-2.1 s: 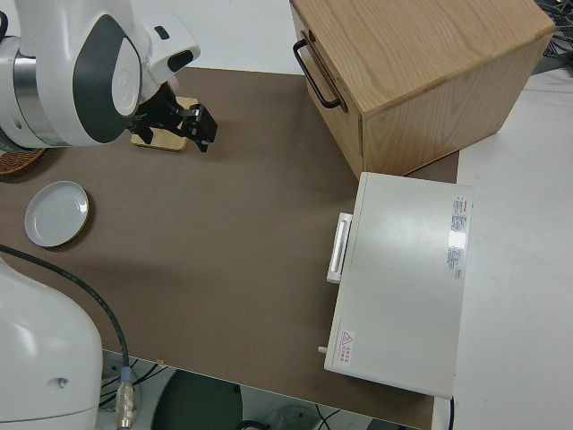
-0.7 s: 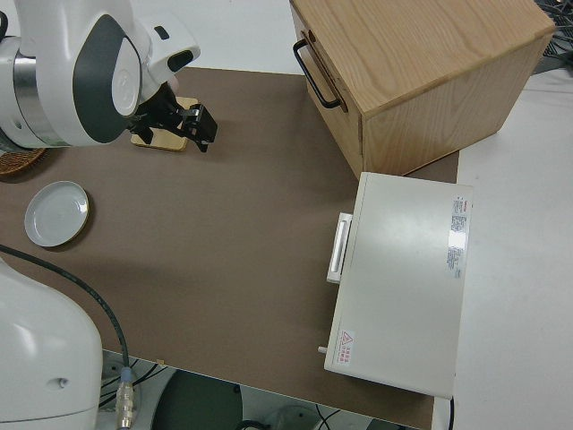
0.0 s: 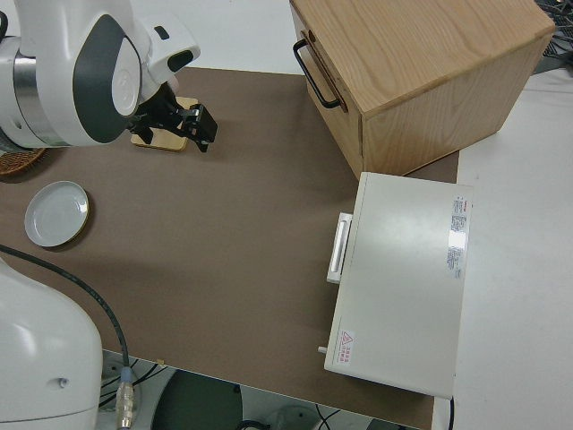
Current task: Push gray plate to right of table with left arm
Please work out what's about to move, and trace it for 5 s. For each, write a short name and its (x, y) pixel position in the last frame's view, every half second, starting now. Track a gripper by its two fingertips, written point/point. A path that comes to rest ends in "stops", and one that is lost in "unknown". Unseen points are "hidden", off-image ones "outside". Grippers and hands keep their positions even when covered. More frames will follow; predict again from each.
gray plate: (56, 213) (56, 213) (56, 213) (56, 213) (56, 213) (56, 213) (56, 213) (57, 213) (58, 213) (66, 216) (84, 222)
left gripper: outside outside outside outside outside outside (39, 213)/(14, 217) (38, 214)/(21, 218) (36, 215)/(28, 218) (42, 219)/(40, 221) (59, 225)/(57, 228)

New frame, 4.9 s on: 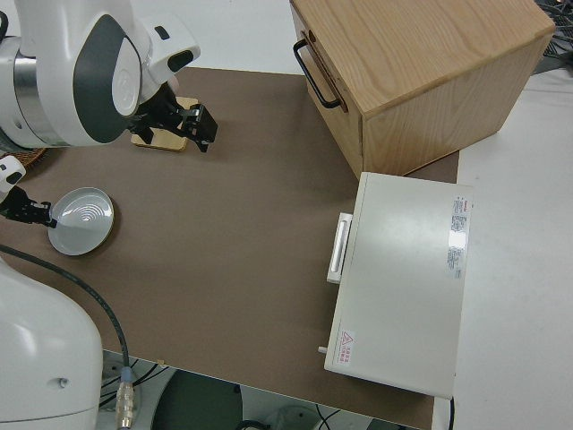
gray plate: (81, 221) (103, 226) (126, 232) (148, 236) (166, 240) (180, 243) stops
left gripper: (56, 224)/(54, 227) (78, 231)/(75, 234) (100, 238)/(97, 241) (121, 245)/(118, 247) (138, 249)/(135, 252) (148, 249)/(143, 252) (131, 234)/(114, 238) (114, 218)/(85, 224) (74, 193)/(43, 198) (38, 170)/(6, 174) outside

